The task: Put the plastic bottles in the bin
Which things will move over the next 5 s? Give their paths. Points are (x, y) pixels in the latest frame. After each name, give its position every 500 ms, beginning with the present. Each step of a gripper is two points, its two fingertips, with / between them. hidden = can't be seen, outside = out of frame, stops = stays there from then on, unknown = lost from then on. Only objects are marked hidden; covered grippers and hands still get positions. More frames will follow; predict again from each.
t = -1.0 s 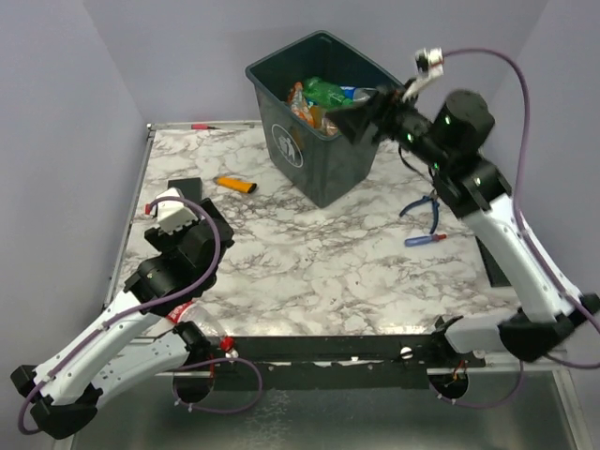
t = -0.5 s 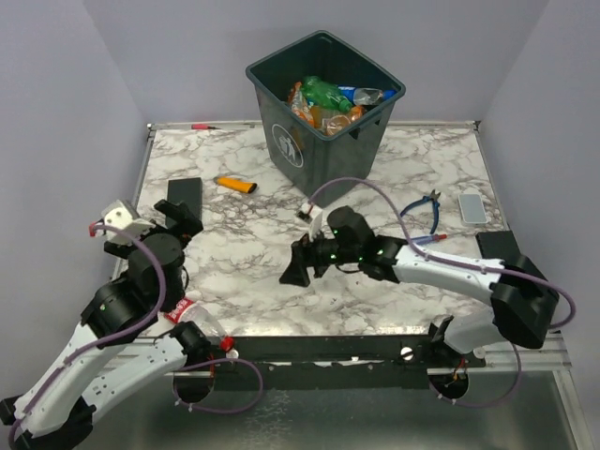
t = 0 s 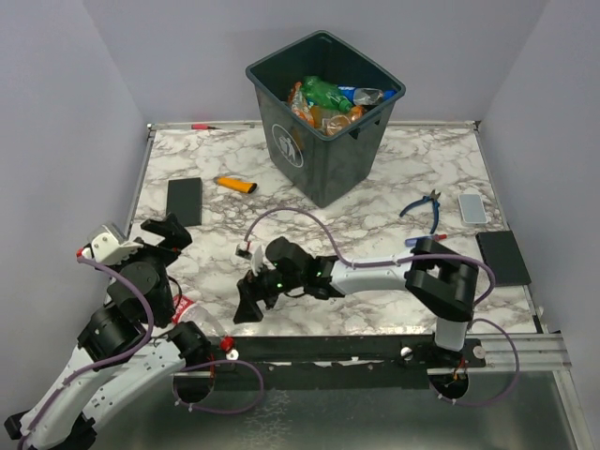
clear plastic bottle with red label and red cap: (192, 317) (192, 317) (192, 317) (202, 308) (264, 253) (313, 253) (309, 248) (304, 245) (308, 246) (320, 227) (337, 118)
robot's left gripper: (140, 236)/(171, 213) (146, 240)/(177, 218) (142, 242)/(172, 219) (143, 242)/(173, 219) (195, 178)/(239, 185) (280, 177)/(294, 222) (310, 218)/(303, 259) (310, 224)/(300, 260) (315, 233)/(312, 254) (325, 218)/(328, 238) (325, 91)/(345, 104)
robot's right gripper: (235, 322)/(245, 304) (221, 336)/(231, 319) (217, 347)/(227, 330) (229, 344)/(233, 336) (300, 297)/(307, 288) (351, 305)/(359, 296) (346, 292)/(354, 282) (340, 290)/(348, 280) (342, 288)/(349, 279) (353, 280)/(374, 251) (375, 262)/(394, 233)

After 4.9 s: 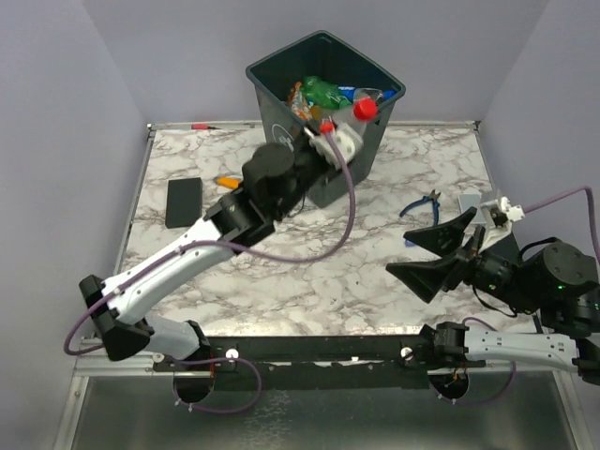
clear plastic bottle with red label and red cap: (337, 128) (333, 75) (338, 65) (346, 98) (338, 99) (330, 99) stops
robot's left gripper: (329, 126)/(346, 142) (329, 23)/(348, 24) (341, 59)/(374, 59) (305, 23)/(349, 21) (261, 66)/(306, 64) (208, 165)/(248, 160) (205, 202)/(241, 195) (188, 221)/(219, 209) (178, 221)/(208, 207) (186, 216)/(217, 209) (183, 215)/(213, 208)
robot's right gripper: (386, 263)/(402, 233) (348, 268)/(374, 245) (347, 265)/(375, 244) (349, 261)/(377, 241) (350, 255)/(380, 238) (350, 238)/(389, 232) (379, 200)/(414, 210) (431, 185)/(461, 205) (434, 208)/(465, 222) (427, 201)/(459, 212) (428, 197)/(460, 207)

